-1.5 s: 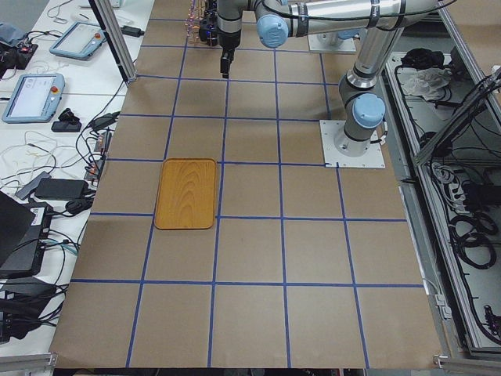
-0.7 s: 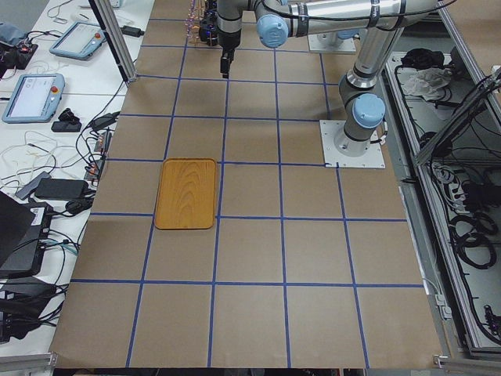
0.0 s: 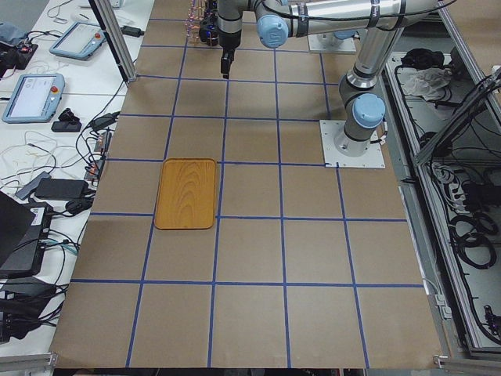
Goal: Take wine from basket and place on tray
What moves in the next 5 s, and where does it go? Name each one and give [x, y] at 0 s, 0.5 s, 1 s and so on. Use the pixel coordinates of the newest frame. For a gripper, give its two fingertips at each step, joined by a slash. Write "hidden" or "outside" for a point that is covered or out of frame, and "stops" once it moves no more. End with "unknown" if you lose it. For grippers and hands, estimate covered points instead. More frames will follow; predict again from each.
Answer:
robot's left gripper: [227, 78]/[232, 62] [229, 79]/[233, 62] [229, 71]/[232, 54] [231, 60]/[236, 45] stops

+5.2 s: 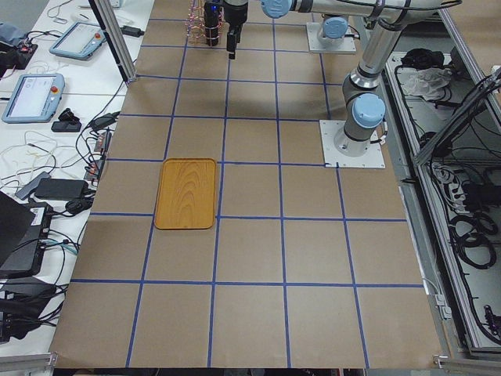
dark wine bottle: hidden hidden hidden hidden [236, 43] [243, 56] [248, 68] stops
robot's left gripper: [233, 59]/[237, 44] [233, 59]/[237, 44] [233, 60]/[238, 45] [233, 62]/[237, 46] [233, 69]/[239, 53] [234, 72]/[240, 56] [235, 73]/[241, 56] [238, 73]/[244, 57] [241, 74]/[246, 57] [247, 62]/[249, 45] [255, 49]/[256, 34]
robot's right gripper: outside outside outside [235, 3]/outside [242, 27]/[243, 23] [248, 44]/[249, 40] [249, 52]/[250, 48] [247, 52]/[250, 44] [238, 34]/[241, 23] [221, 3]/outside outside

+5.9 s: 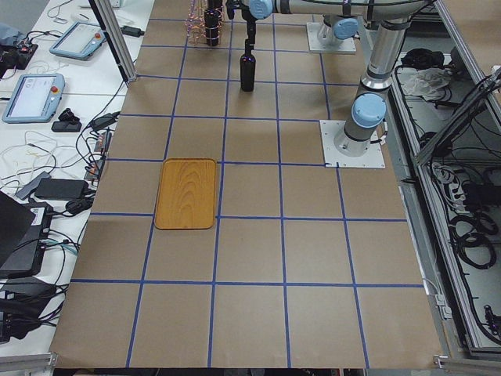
dark wine bottle: [247, 70] [247, 70] [247, 70] [247, 70] [247, 70] [247, 70] [241, 77] [232, 88] [223, 98] [206, 128] [192, 151]
robot's left gripper: [252, 49]/[251, 36] [251, 53]/[251, 42] [247, 52]/[247, 42] [246, 52]/[246, 42] [247, 53]/[247, 43] [248, 54]/[249, 45] [248, 53]/[248, 48] [239, 52]/[241, 47] [220, 77]/[223, 71] [201, 117]/[205, 111] [182, 136]/[186, 130]

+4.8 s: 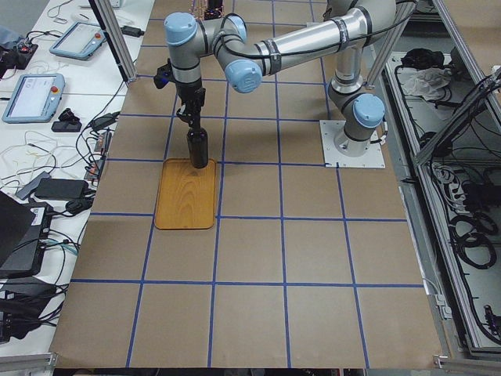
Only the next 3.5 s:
dark wine bottle: [197, 145] [186, 158] [187, 161] stops
robot's left gripper: [190, 129]/[194, 123] [182, 144]/[186, 137] [185, 148]/[189, 141] [185, 148]/[189, 140] [184, 149]/[194, 129] [197, 126]/[203, 105] [219, 63]/[219, 46] [228, 46]/[230, 31]

